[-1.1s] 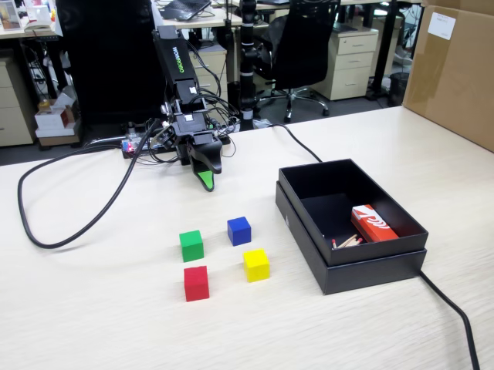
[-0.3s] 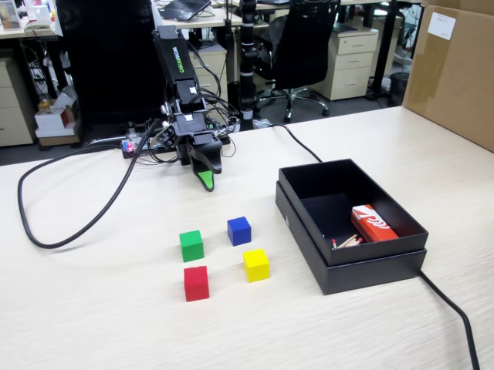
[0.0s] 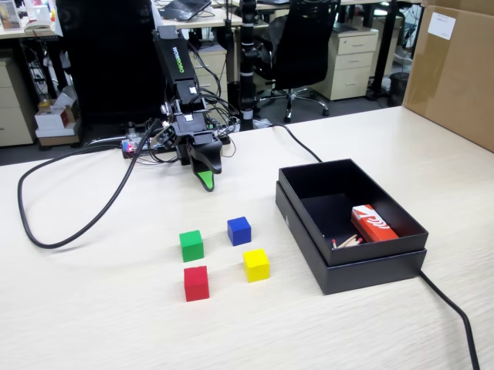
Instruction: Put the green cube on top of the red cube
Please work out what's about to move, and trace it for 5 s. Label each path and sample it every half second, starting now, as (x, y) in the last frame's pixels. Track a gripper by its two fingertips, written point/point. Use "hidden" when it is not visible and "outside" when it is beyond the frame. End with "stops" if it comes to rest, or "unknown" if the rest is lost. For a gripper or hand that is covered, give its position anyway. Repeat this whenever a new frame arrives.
green cube: (191, 246) (191, 246) (191, 246) (191, 246) (191, 246) (191, 246) (191, 246) (191, 244) (191, 240) (188, 231) (185, 220)
black robot gripper: (210, 190)/(218, 172) (210, 190)/(218, 172) (210, 190)/(218, 172) (209, 190)/(217, 174) (201, 183)/(208, 176) (191, 193)/(196, 196) (188, 223)/(189, 232) (189, 234)/(188, 247) (187, 237)/(186, 252) (183, 230)/(182, 246) (179, 220)/(178, 237)

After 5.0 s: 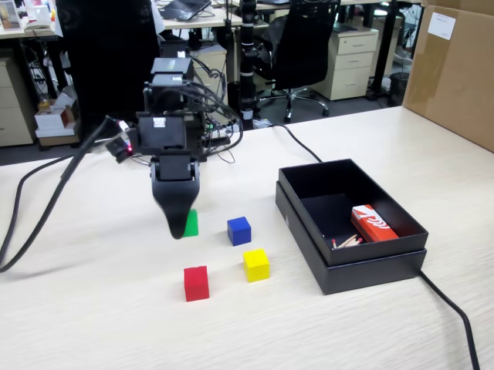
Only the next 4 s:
green cube: (185, 220) (195, 253) (200, 263) stops
black robot gripper: (179, 220)/(178, 237) (188, 252)/(188, 271) (191, 257)/(193, 277) (189, 242)/(191, 253) (200, 203)/(207, 205) (205, 183)/(213, 180) (201, 184)/(206, 175) (201, 192)/(207, 173) (201, 192)/(207, 173)

